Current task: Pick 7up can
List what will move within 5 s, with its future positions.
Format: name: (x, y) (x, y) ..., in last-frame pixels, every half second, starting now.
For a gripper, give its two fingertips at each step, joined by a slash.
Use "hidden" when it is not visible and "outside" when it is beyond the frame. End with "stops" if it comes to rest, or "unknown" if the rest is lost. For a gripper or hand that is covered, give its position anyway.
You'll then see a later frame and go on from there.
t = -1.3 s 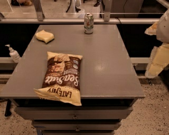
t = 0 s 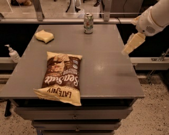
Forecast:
green and silver 7up can: (89, 23) (89, 23) (89, 23) (89, 23) (89, 23) (89, 23) (89, 23) (89, 23) (87, 24) (85, 25) (87, 24)
robot gripper: (123, 53)/(131, 22) (119, 45)/(131, 20) (115, 37)/(131, 19) (109, 32)/(127, 19) (101, 32)/(118, 19) (92, 32)/(109, 20) (86, 31)/(102, 19) (81, 29)/(94, 19) (80, 27)/(84, 21) (80, 27)/(84, 22) (81, 27)/(85, 21)

